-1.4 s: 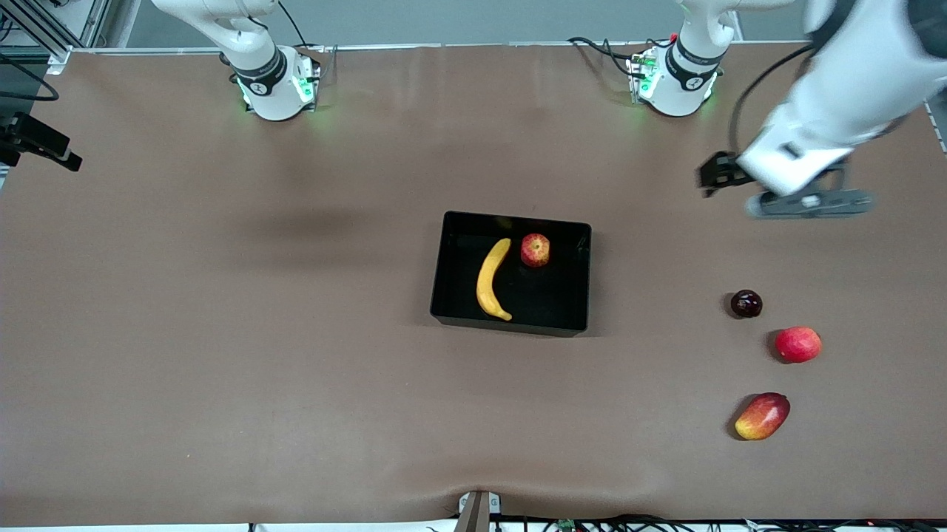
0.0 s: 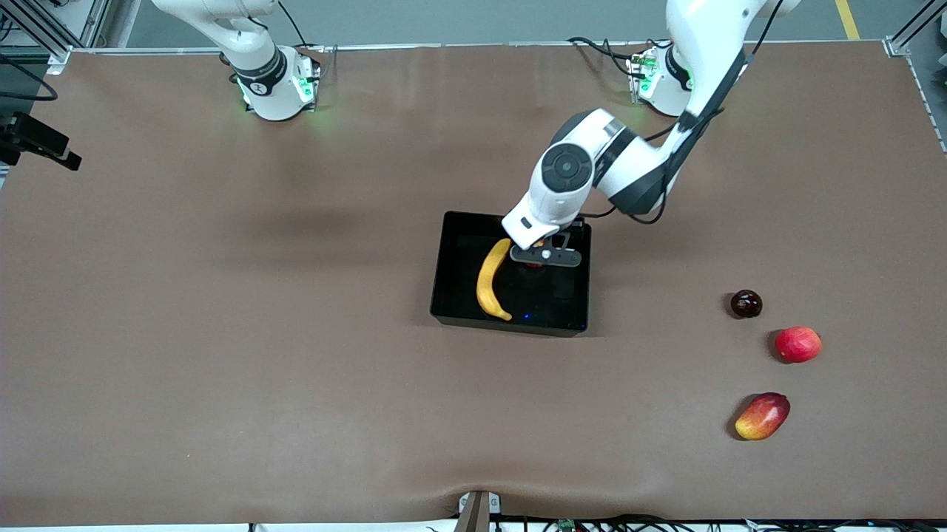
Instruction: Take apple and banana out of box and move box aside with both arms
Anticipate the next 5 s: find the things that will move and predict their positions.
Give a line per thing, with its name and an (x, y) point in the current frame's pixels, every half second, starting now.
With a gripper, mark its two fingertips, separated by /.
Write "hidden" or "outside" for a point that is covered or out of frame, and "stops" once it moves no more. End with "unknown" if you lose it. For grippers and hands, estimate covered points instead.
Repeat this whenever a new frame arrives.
red-yellow apple: (536, 250) (544, 252) (553, 254) (562, 256) (604, 281) (646, 306) (687, 329) stops
robot's left gripper: (518, 232)/(559, 237) (512, 242)/(550, 245) (518, 247)/(544, 250) (543, 254)/(574, 255) (650, 281)/(685, 285) (692, 309)/(722, 312) (675, 323)/(702, 326) (676, 323)/(705, 328) (677, 328)/(721, 336) (543, 279)/(587, 286) (482, 262)/(522, 272)
robot's right gripper: (20, 160)/(77, 165) (20, 160)/(77, 165) (20, 160)/(77, 165) (21, 160)/(77, 165) (20, 160)/(77, 165) (21, 160)/(78, 164) (21, 160)/(78, 164) (20, 159)/(76, 164) (21, 160)/(77, 165) (23, 161)/(78, 165) (38, 174)/(90, 176)

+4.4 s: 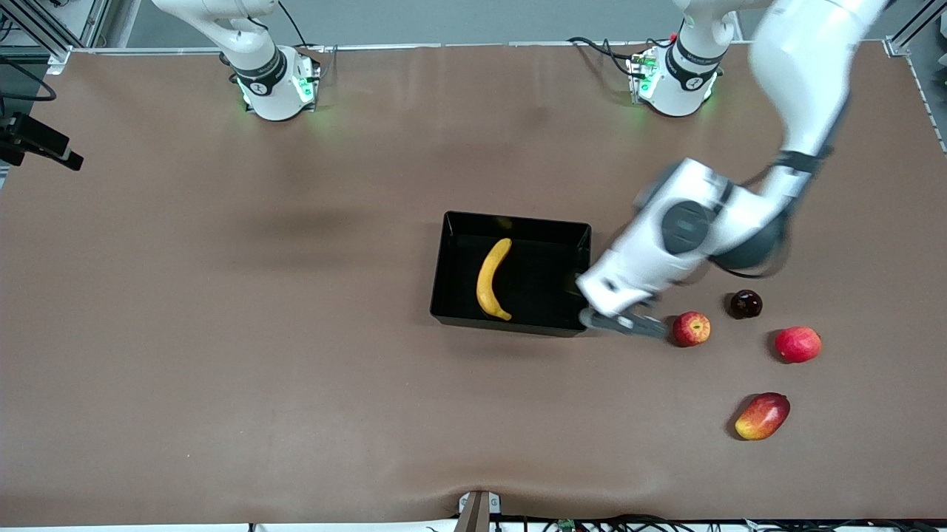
yellow banana: (491, 279) (491, 279) (491, 279) (491, 280) (495, 287) (516, 303) (603, 343) (681, 373) (718, 382) (722, 379) (727, 375)
black rectangular box: (512, 273) (512, 273) (512, 273) (512, 274) (512, 276) (511, 282) (511, 282) (511, 282) (511, 282) (509, 286) (471, 293)
robot's left gripper: (575, 294)/(619, 302) (486, 258)/(527, 268) (467, 270)/(504, 280) (472, 276)/(493, 281) (479, 284)/(493, 288) (498, 294)/(514, 298) (582, 324)/(599, 331) (675, 352)/(691, 363) (709, 362)/(722, 375) stops
robot's right gripper: (24, 161)/(79, 165) (36, 170)/(88, 173) (26, 182)/(78, 181) (66, 209)/(114, 206) (117, 229)/(163, 222) (204, 247)/(250, 247) (326, 261)/(369, 267) (395, 276)/(435, 280) (418, 282)/(452, 285) (438, 285)/(443, 285) (399, 283)/(401, 284)

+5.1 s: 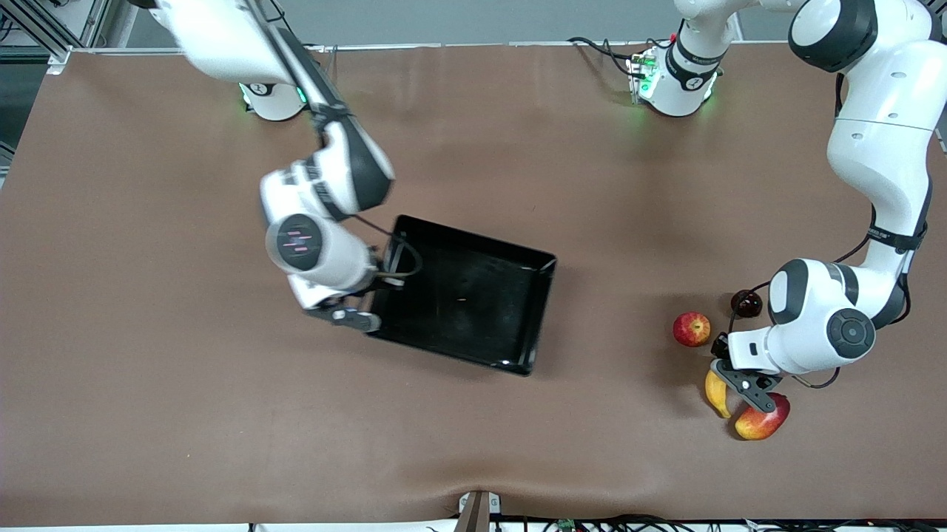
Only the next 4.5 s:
black rectangular box: (462, 294) (338, 300) (267, 292) (237, 277) (209, 262) stops
robot's left gripper: (714, 362)/(727, 373) (716, 364)/(748, 390) (737, 336)/(780, 365) (750, 297)/(802, 318) (757, 255)/(817, 267) (783, 246)/(846, 249) (803, 230)/(870, 226) (799, 204)/(864, 200) (790, 174)/(853, 171) (784, 175)/(846, 173)
robot's right gripper: (381, 283)/(382, 283) (260, 286)/(261, 287) (154, 281)/(156, 281) (136, 275)/(137, 275) (144, 272)/(146, 272) (127, 283)/(148, 281) (100, 332)/(146, 318) (108, 294)/(158, 289) (57, 180)/(117, 174) (39, 155)/(103, 153)

